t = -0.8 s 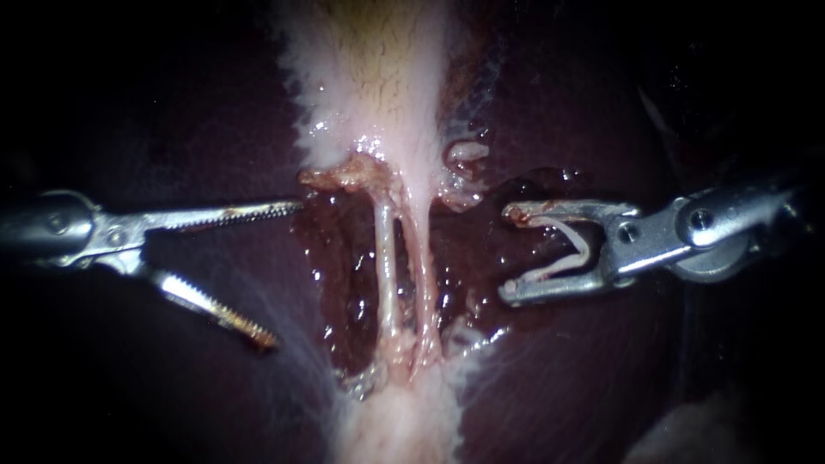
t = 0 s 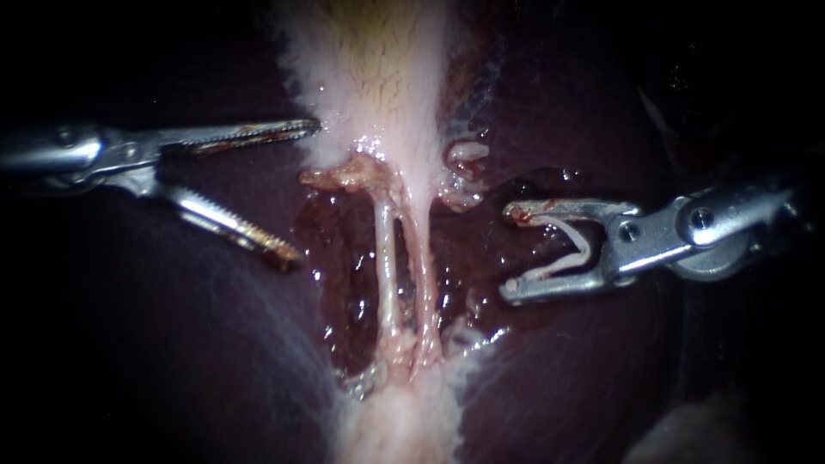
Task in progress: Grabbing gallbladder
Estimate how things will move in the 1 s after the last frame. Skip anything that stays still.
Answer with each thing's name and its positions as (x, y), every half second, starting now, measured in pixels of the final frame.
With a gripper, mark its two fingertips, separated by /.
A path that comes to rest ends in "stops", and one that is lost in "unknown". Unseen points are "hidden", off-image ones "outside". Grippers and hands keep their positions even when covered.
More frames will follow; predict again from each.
left gripper: (318, 125)/(299, 263) (348, 165)/(346, 183) (339, 165)/(335, 178)

